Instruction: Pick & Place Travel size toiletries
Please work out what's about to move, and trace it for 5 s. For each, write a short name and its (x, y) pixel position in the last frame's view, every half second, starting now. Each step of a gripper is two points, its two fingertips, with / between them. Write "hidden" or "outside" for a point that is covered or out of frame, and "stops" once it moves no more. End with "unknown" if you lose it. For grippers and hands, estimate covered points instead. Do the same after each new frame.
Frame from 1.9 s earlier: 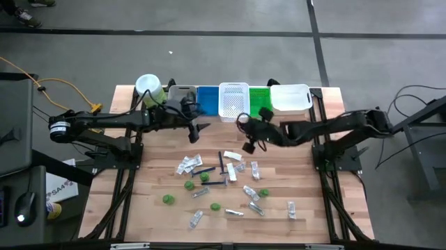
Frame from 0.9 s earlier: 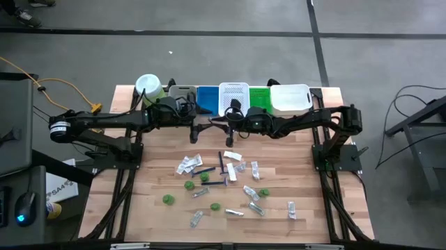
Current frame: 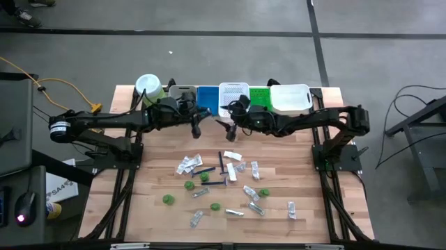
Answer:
blue disposable razor: (213, 115) (206, 96) (205, 96) (207, 100) (209, 104) stops
robot's left gripper: (210, 108)/(211, 110) (204, 92)/(205, 93) (207, 93)/(208, 94) (204, 96)/(209, 99) (204, 95)/(209, 100) (200, 111)/(203, 117) (198, 141)/(199, 149) (197, 159)/(197, 167) (176, 174)/(177, 182) (157, 196)/(158, 204) (158, 199)/(160, 208)
robot's right gripper: (217, 119)/(222, 107) (228, 111)/(236, 98) (231, 111)/(238, 98) (232, 111)/(239, 99) (245, 117)/(252, 105) (256, 134)/(262, 122) (260, 142)/(265, 128) (261, 142)/(266, 129) stops

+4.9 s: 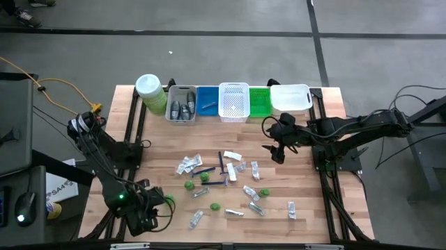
small green bottle: (168, 199) (168, 199) (168, 199) (168, 199) (168, 199) (169, 192) (170, 175) (187, 163) (207, 160) (212, 161) (213, 161)
robot's left gripper: (157, 201)/(159, 209) (157, 197)/(162, 210) (160, 199)/(166, 211) (167, 196)/(173, 207) (169, 194)/(175, 204) (172, 196)/(174, 199) (174, 172)/(176, 175) (188, 153)/(190, 157) (212, 155)/(213, 160) (217, 157)/(218, 161) (217, 157)/(218, 162)
robot's right gripper: (263, 145)/(266, 131) (263, 146)/(267, 132) (263, 145)/(267, 131) (262, 145)/(266, 131) (262, 145)/(266, 131) (262, 145)/(266, 131) (252, 151)/(254, 136) (234, 157)/(234, 141) (223, 170)/(220, 153) (220, 171)/(216, 153) (214, 169)/(211, 153)

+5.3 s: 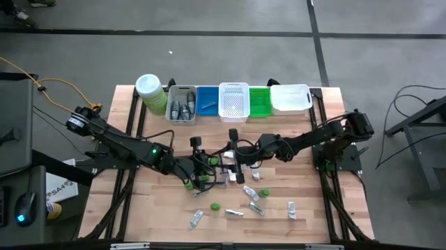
small green bottle: (213, 161) (214, 162) (214, 162) (214, 162) (214, 155) (215, 130) (223, 104) (239, 89) (269, 82) (278, 83) (275, 88)
robot's left gripper: (218, 157)/(218, 162) (218, 158)/(218, 163) (218, 158)/(219, 163) (218, 158)/(219, 163) (214, 148)/(216, 160) (195, 134)/(199, 145) (185, 126)/(190, 134) (193, 119)/(196, 127) (194, 112)/(197, 120) stops
robot's right gripper: (213, 165)/(212, 155) (213, 164)/(212, 158) (213, 168)/(211, 155) (213, 165)/(212, 160) (212, 158)/(211, 154) (211, 132)/(212, 127) (217, 101)/(219, 97) (232, 89)/(234, 86) (269, 78)/(272, 76) (277, 81)/(280, 81) (276, 85)/(279, 85)

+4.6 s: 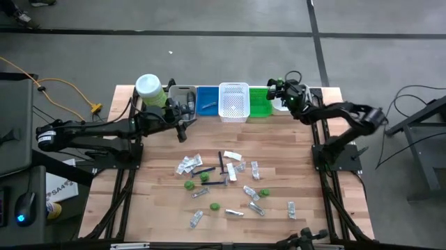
small green bottle: (279, 84) (275, 89) (275, 90) stops
robot's right gripper: (276, 82)/(280, 82) (276, 85)/(279, 85) (276, 87)/(279, 87) (274, 88)/(279, 88) (274, 88)/(278, 88) (272, 88)/(277, 87) (270, 88)/(279, 87) (276, 87)/(284, 85) (277, 98)/(284, 93) (273, 126)/(276, 117) (278, 160)/(276, 150)

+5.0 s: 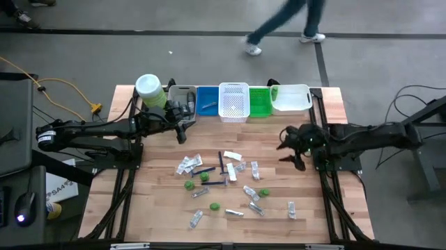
small green bottle: (263, 193) (263, 193) (263, 193) (263, 193) (263, 192) (263, 179) (268, 144) (280, 110) (287, 99) (286, 96) (284, 94)
robot's right gripper: (278, 160)/(276, 150) (277, 186)/(275, 176) (268, 199)/(267, 188) (262, 197)/(262, 187) (262, 195)/(262, 187) (259, 185)/(259, 181) (265, 141)/(268, 138) (279, 106)/(283, 104) (290, 94)/(293, 93) (283, 92)/(286, 92) (281, 90)/(285, 89)

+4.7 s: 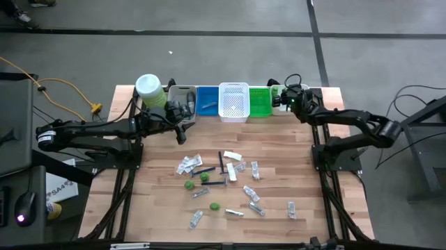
robot's left gripper: (192, 115)/(195, 122) (192, 115)/(195, 122) (192, 115)/(195, 122) (192, 115)/(195, 122) (192, 115)/(195, 122) (192, 115)/(195, 122) (192, 115)/(195, 122) (192, 115)/(195, 122) (188, 117)/(191, 124) (182, 122)/(185, 128) (183, 140)/(185, 148)
robot's right gripper: (283, 90)/(286, 90) (282, 89)/(285, 89) (282, 88)/(285, 88) (281, 90)/(284, 89) (280, 91)/(284, 90) (279, 91)/(285, 90) (280, 90)/(288, 89) (282, 93)/(289, 91) (273, 106)/(279, 101) (267, 122)/(273, 115) (263, 141)/(267, 133)

